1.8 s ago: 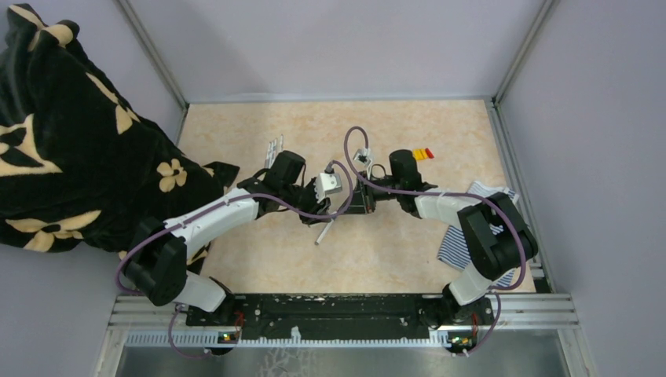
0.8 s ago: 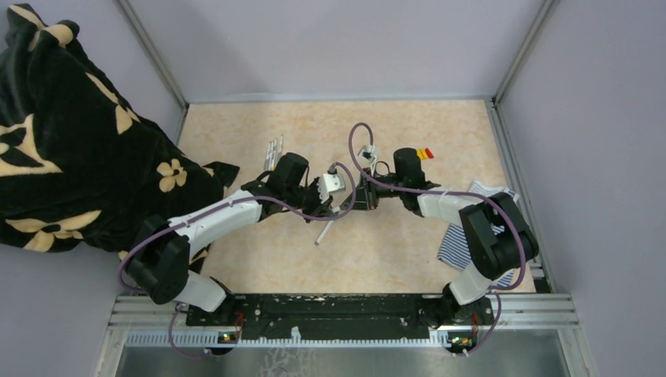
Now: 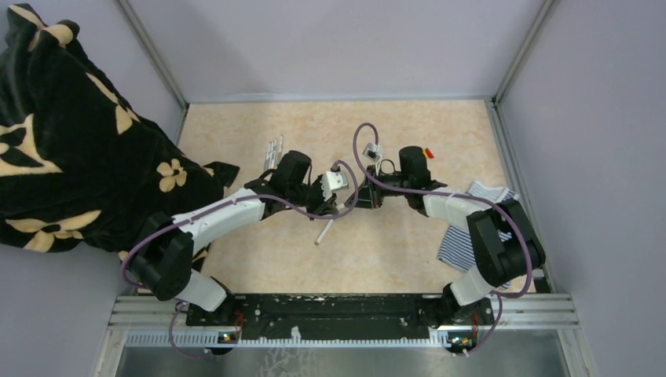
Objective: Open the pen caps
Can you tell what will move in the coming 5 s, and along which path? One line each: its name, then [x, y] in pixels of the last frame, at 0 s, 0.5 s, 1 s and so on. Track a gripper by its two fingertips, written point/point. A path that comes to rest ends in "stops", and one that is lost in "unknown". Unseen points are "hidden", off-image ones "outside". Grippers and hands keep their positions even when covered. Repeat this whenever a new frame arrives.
white pen with purple tip: [330, 211] [331, 209] [332, 208] [332, 209] [333, 210] [334, 208] [332, 206] [330, 206] [331, 207] [333, 205] [314, 206]
robot's left gripper: [336, 208]/[336, 210] [337, 207]/[337, 209] [337, 206]/[338, 208] [338, 205]/[338, 207] [339, 209]/[340, 211] [339, 207]/[339, 209] [336, 205]/[337, 207] [336, 204]/[336, 206] [338, 208]/[338, 210] [338, 206]/[339, 208] [314, 212]/[314, 214]
robot's right gripper: [346, 202]/[347, 201] [346, 200]/[347, 199] [348, 200]/[348, 199] [348, 198]/[349, 197] [350, 202]/[350, 201] [351, 202]/[351, 200] [350, 201]/[350, 199] [350, 200]/[350, 198] [351, 202]/[351, 200] [352, 201]/[353, 199] [361, 190]/[361, 188]

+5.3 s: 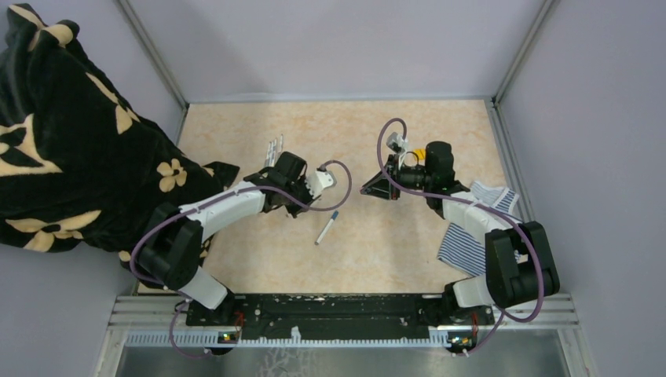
white pen with purple tip: [298, 207] [277, 197] [257, 187] [252, 190] [250, 193] stops
purple pen cap: [364, 191] [364, 191] [364, 191] [364, 191] [364, 191] [364, 191] [364, 191] [364, 191] [364, 191] [367, 188] [380, 180]
robot's left gripper: [306, 207]/[307, 209] [283, 192]/[284, 193] [263, 182]/[264, 183] [250, 183]/[252, 184] [253, 191]/[255, 191] [253, 192]/[255, 192] [253, 192]/[255, 193] [252, 192]/[256, 193] [248, 191]/[256, 192] [247, 190]/[259, 191] [245, 181]/[265, 185]
robot's right gripper: [361, 189]/[361, 188] [361, 189]/[361, 187] [361, 189]/[361, 187] [361, 188]/[362, 187] [361, 188]/[362, 186] [361, 188]/[362, 186] [361, 188]/[362, 186] [361, 188]/[362, 187] [361, 188]/[362, 187] [361, 187]/[362, 186] [376, 174]/[377, 173]

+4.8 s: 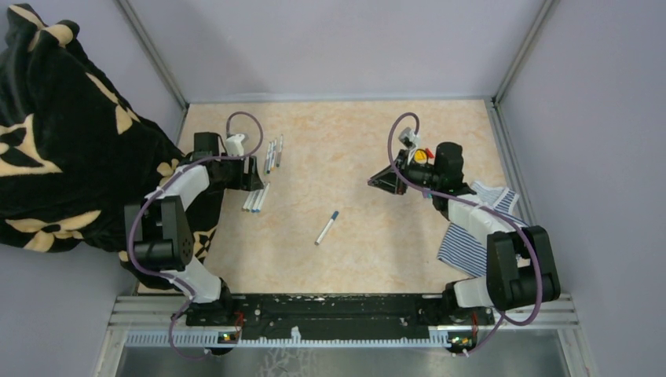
purple pen cap: [371, 183] [396, 172] [420, 171] [434, 177] [438, 185] [438, 191] stops
robot's left gripper: [245, 184]/[263, 186] [246, 177]/[266, 183] [244, 177]/[263, 190] [246, 188]/[265, 202] stops
robot's right gripper: [369, 180]/[370, 178] [396, 164]/[398, 163] [421, 168]/[423, 168] [435, 177]/[437, 177] [438, 184]/[440, 184] [438, 189]/[440, 189] [436, 185]/[443, 187] [437, 186]/[443, 188] [441, 193]/[443, 193] [439, 191]/[441, 191] [437, 188]/[439, 188]

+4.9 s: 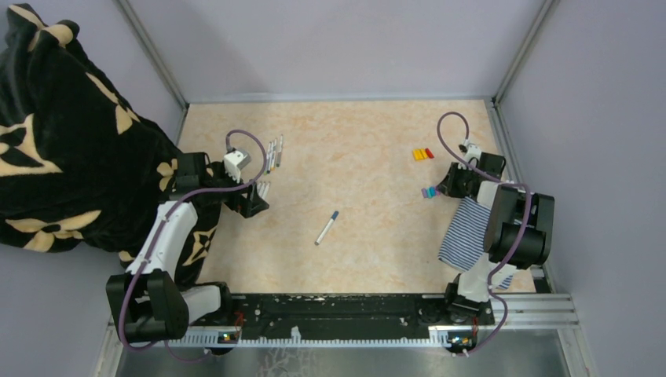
white pen with blue tip: [326, 230] [326, 230] [326, 230] [326, 230] [326, 230] [324, 229] [324, 226] [325, 220] [336, 202] [344, 194] [346, 196]
dark blue pen cap: [335, 216] [335, 216] [335, 216] [335, 216] hidden hidden [339, 217] [339, 213] [352, 195] [360, 188] [363, 190]
robot's left gripper: [251, 191]/[268, 205] [252, 190]/[269, 204] [288, 200]/[303, 220] [306, 211]/[319, 234] [316, 218]/[327, 239] [317, 221]/[325, 236] [322, 226]/[323, 226] [322, 224]/[322, 224] [335, 201]/[335, 201] [343, 196]/[343, 196] [346, 199]/[346, 199]
robot's right gripper: [437, 188]/[439, 188] [437, 183]/[442, 183] [433, 163]/[442, 163] [418, 167]/[428, 165] [416, 170]/[426, 168] [416, 169]/[426, 167] [413, 171]/[426, 168] [399, 178]/[413, 174] [381, 179]/[391, 176] [365, 187]/[371, 185] [361, 189]/[366, 187]

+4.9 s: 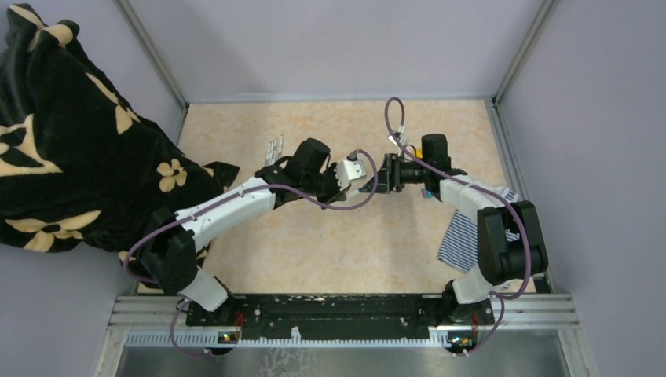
white pen with blue tip: [346, 196] [346, 197] [347, 198] [347, 198] [347, 198] [349, 196] [350, 201] [350, 196] [349, 196] [325, 198] [297, 193]
dark blue pen cap: [363, 190] [363, 190] [363, 191] [363, 191] [362, 191] [363, 191] [366, 193] [368, 188] [369, 188] [379, 182] [382, 179]
robot's left gripper: [346, 198]/[346, 198] [347, 200]/[347, 200] [346, 201]/[347, 202] [346, 197]/[350, 211] [347, 204]/[347, 204] [346, 201]/[347, 202] [350, 205]/[351, 207] [351, 194]/[352, 196] [352, 198]/[353, 200] [338, 198]/[339, 200] [312, 195]/[313, 197]
robot's right gripper: [361, 189]/[366, 188] [360, 190]/[363, 189] [360, 190]/[361, 190] [359, 189]/[359, 189] [359, 189]/[359, 189] [361, 189]/[362, 189] [364, 191]/[365, 190] [367, 184]/[368, 183] [369, 186]/[370, 186] [373, 182]/[374, 182] [379, 177]/[380, 177]

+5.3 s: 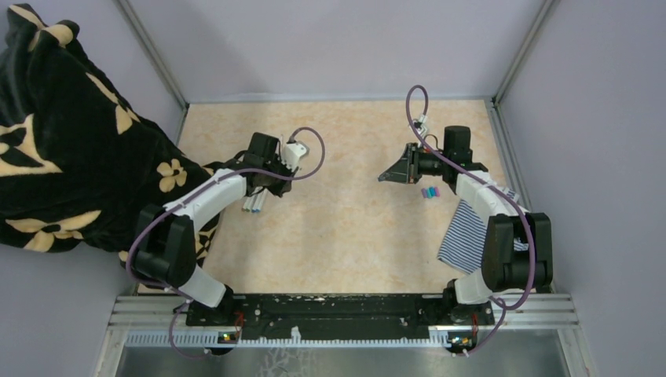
white pen with blue tip: [279, 187] [254, 187] [245, 189] [243, 192] stops
robot's left gripper: [289, 187]/[290, 188] [261, 187]/[262, 188] [246, 193]/[248, 194] [245, 196]/[247, 196] [246, 197]/[248, 197] [246, 196]/[248, 197] [245, 196]/[249, 197] [243, 196]/[250, 197] [243, 195]/[252, 197] [246, 193]/[253, 194] [243, 183]/[253, 186]

